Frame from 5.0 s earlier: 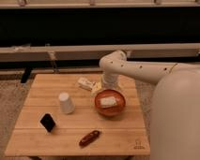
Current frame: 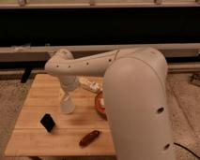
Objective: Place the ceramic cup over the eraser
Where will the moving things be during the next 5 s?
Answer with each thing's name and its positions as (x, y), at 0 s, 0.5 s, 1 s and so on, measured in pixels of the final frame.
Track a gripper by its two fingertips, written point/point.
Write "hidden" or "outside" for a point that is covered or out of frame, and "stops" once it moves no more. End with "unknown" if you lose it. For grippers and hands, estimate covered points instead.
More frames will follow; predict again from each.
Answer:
robot's right gripper: (62, 103)/(85, 87) (61, 104)/(83, 88) (60, 104)/(82, 88) (59, 105)/(81, 88) (59, 105)/(80, 88) (58, 105)/(79, 88) (57, 105)/(78, 88) (55, 107)/(76, 90) (56, 107)/(76, 92) (61, 105)/(72, 96) (63, 102)/(68, 98)

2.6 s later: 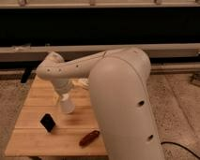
white ceramic cup: (66, 103) (66, 103) (66, 103) (66, 103) (67, 102) (67, 101) (62, 103) (56, 106) (50, 111) (47, 117) (49, 120)
robot's right gripper: (58, 105)/(79, 88) (56, 105)/(77, 88) (56, 107)/(76, 91) (57, 107)/(75, 93) (61, 104)/(72, 96) (63, 100)/(67, 97) (58, 99)/(62, 96) (52, 101)/(57, 97) (44, 106)/(49, 101) (40, 112)/(45, 107) (41, 115)/(46, 110)

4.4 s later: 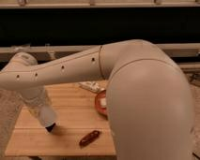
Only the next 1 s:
white ceramic cup: (47, 116) (48, 119) (49, 121)
robot's right gripper: (41, 112)/(45, 107) (42, 114)/(46, 109) (38, 121)/(50, 108)

